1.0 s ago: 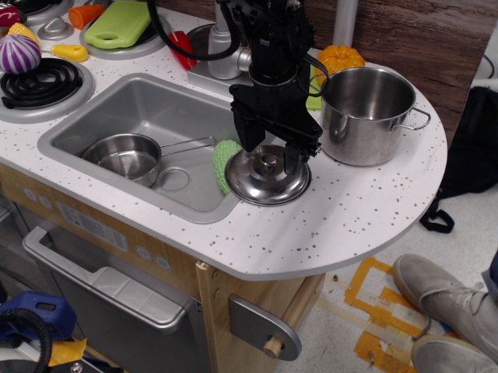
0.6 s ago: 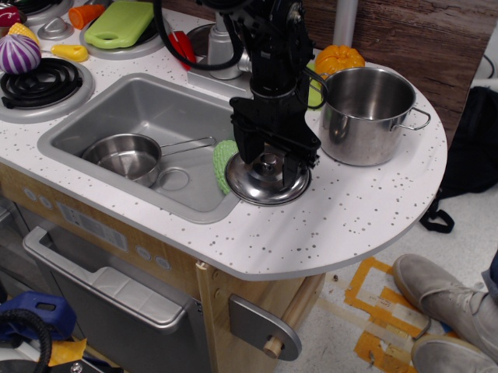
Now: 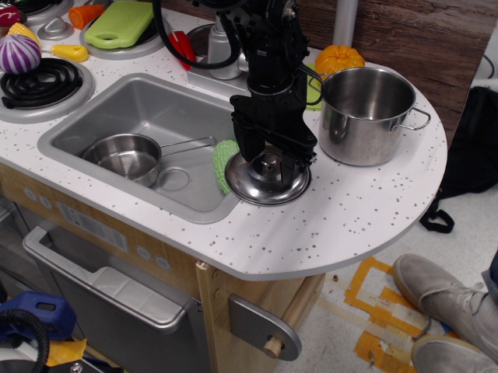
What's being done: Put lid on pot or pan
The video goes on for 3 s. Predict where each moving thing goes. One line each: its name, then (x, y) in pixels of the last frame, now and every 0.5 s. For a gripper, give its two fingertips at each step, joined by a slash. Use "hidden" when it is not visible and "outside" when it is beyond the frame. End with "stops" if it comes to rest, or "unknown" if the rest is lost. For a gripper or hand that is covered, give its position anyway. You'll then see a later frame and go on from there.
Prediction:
round steel lid: (268, 175) (270, 176) (269, 161) (274, 134) (299, 102) (329, 87) (353, 85)
black robot gripper: (250, 162)/(287, 183) (257, 166)/(274, 177) (261, 157)/(274, 164) (266, 129)/(279, 135) (290, 98)/(303, 104) (320, 81)/(333, 87) (343, 78)/(356, 85)

